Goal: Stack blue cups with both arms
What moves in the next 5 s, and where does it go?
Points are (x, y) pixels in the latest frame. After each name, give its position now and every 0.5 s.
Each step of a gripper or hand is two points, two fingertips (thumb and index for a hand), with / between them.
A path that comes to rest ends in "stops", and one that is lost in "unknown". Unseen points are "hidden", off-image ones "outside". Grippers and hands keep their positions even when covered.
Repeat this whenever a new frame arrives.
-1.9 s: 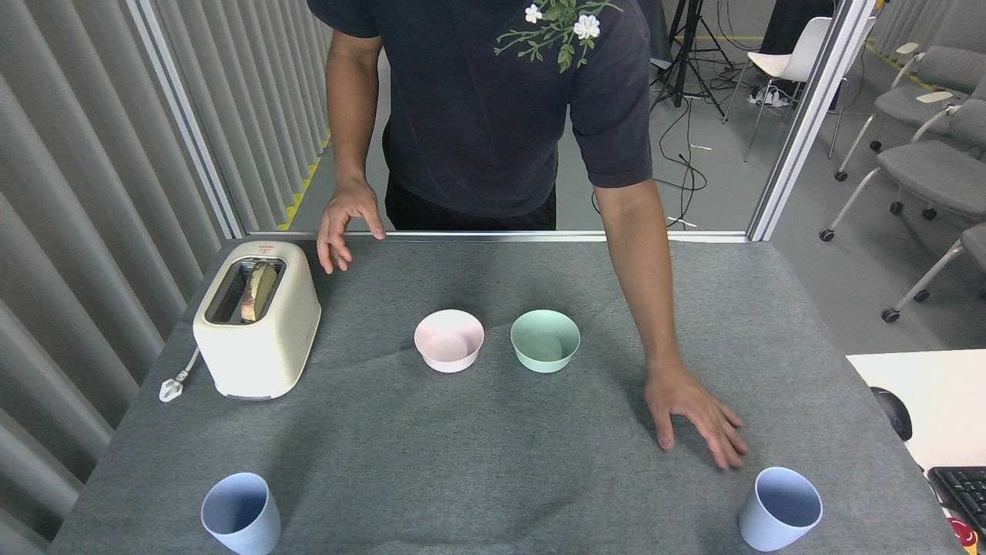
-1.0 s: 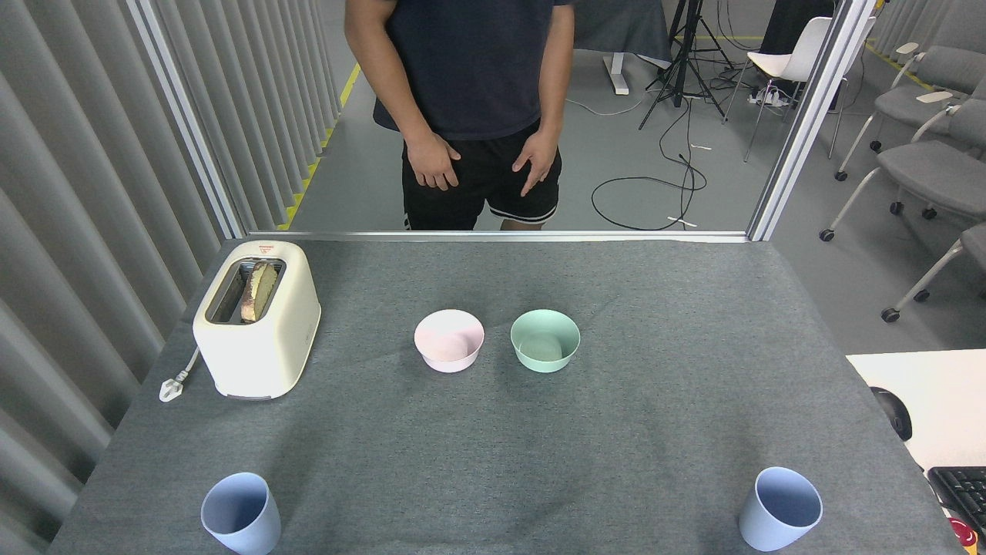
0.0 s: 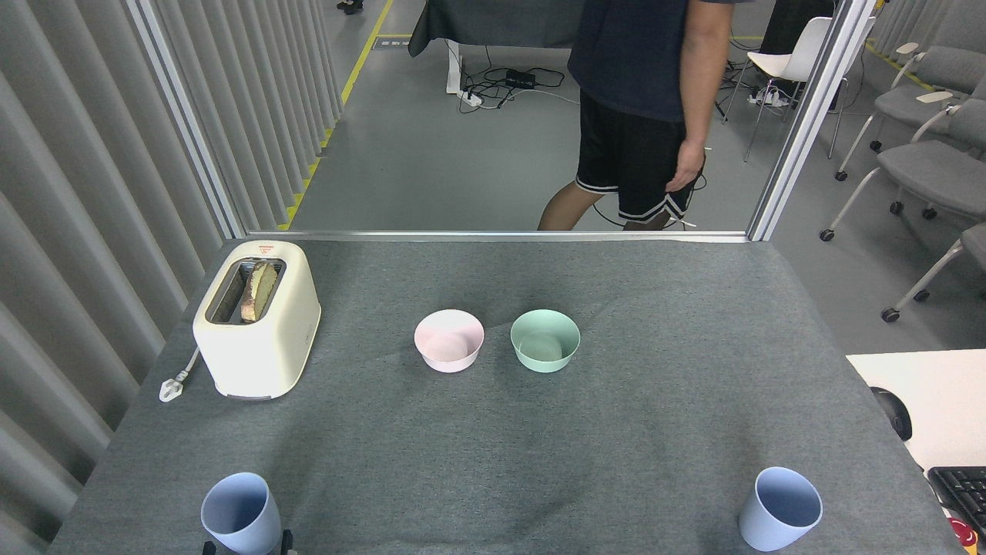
blue cup: (242, 513) (242, 513) (241, 511) (282, 475) (395, 488) (459, 490) (462, 495) stops
left gripper: (208, 543)/(288, 530) (210, 533)/(290, 520) (212, 524)/(280, 510) (254, 488)/(322, 476) (365, 499)/(431, 497) (428, 495)/(491, 503) (430, 498)/(492, 507) (432, 493)/(499, 516) (428, 515)/(497, 540) outside outside
hand on the left: (699, 170)/(676, 188) (874, 134)/(854, 150) (836, 159)/(817, 174) (953, 177)/(932, 191) (928, 157)/(913, 175) outside (934, 128)/(932, 151) (935, 136)/(935, 159) (956, 161)/(953, 184) outside outside
hand on the right: outside outside outside outside outside (844, 119)/(824, 131) (801, 119)/(788, 133) (791, 126)/(776, 144) (825, 124)/(808, 137) (856, 121)/(835, 133) (868, 124)/(846, 139)

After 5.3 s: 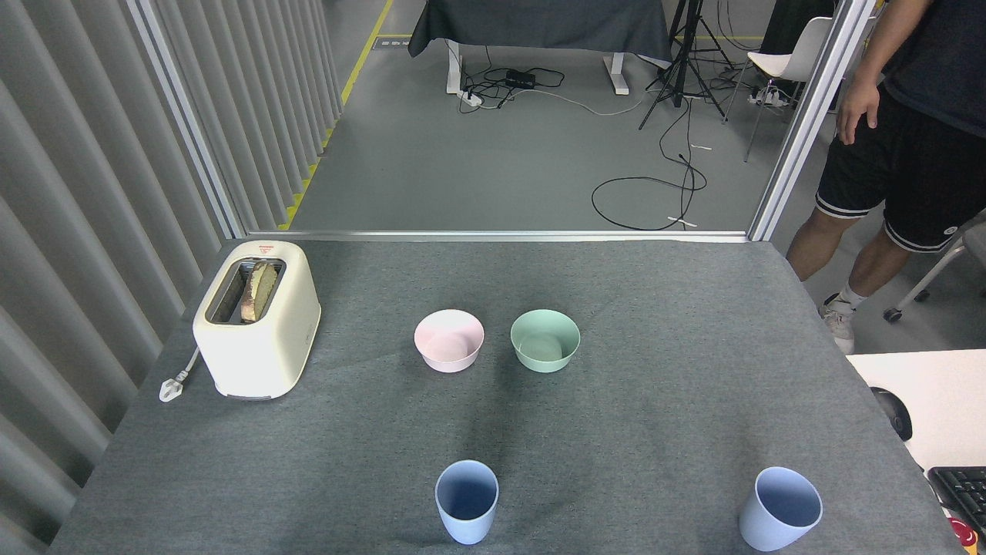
blue cup: (780, 509) (780, 509) (780, 509) (780, 508) (776, 486) (587, 382) (457, 421) (453, 446) (459, 455) (462, 466) (468, 474)
right gripper: outside (739, 549)/(818, 553) (739, 523)/(818, 538) (737, 502)/(816, 517) (736, 485)/(805, 498) (554, 391)/(618, 382) (425, 437)/(493, 415) (421, 463)/(489, 438) (427, 472)/(495, 447) (430, 483)/(498, 459) (437, 491)/(504, 464)
hand on the left: outside outside outside outside (980, 177)/(978, 202) outside outside (960, 180)/(955, 203) (938, 168)/(932, 192) (925, 153)/(917, 178) (978, 180)/(974, 210)
hand on the right: (872, 126)/(850, 143) (863, 125)/(841, 140) (861, 118)/(840, 132) (858, 112)/(836, 124) (856, 124)/(835, 141) (846, 132)/(828, 149) (838, 125)/(821, 138) (846, 115)/(827, 128) (821, 113)/(803, 126) (795, 112)/(776, 126) (851, 123)/(829, 139)

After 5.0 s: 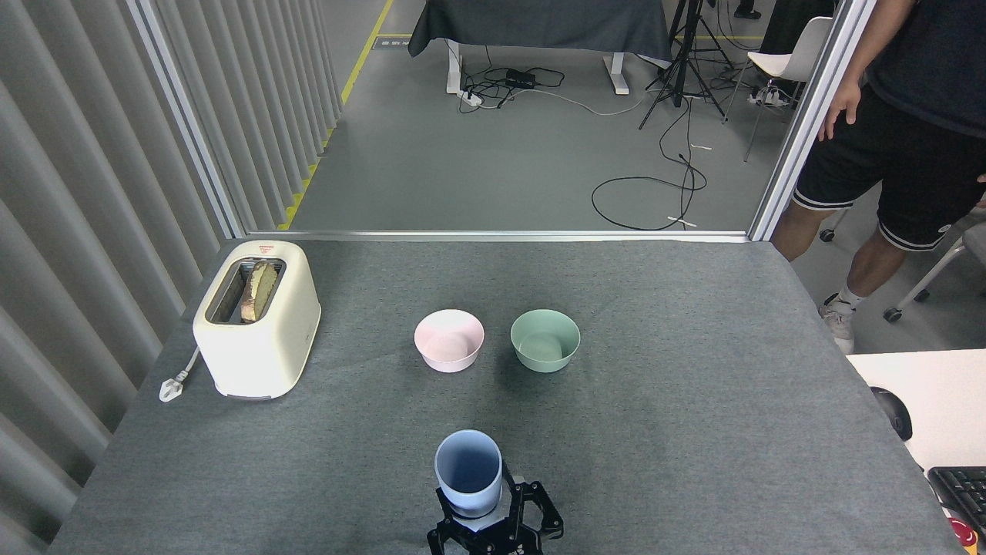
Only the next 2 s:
right gripper: (437, 490)/(504, 464) (434, 496)/(507, 462) (452, 462)/(531, 435) (545, 461)/(626, 452) outside
hand on the right: (850, 123)/(829, 139) (863, 120)/(835, 137) (877, 127)/(845, 145) (869, 131)/(839, 147) (870, 133)/(843, 151)

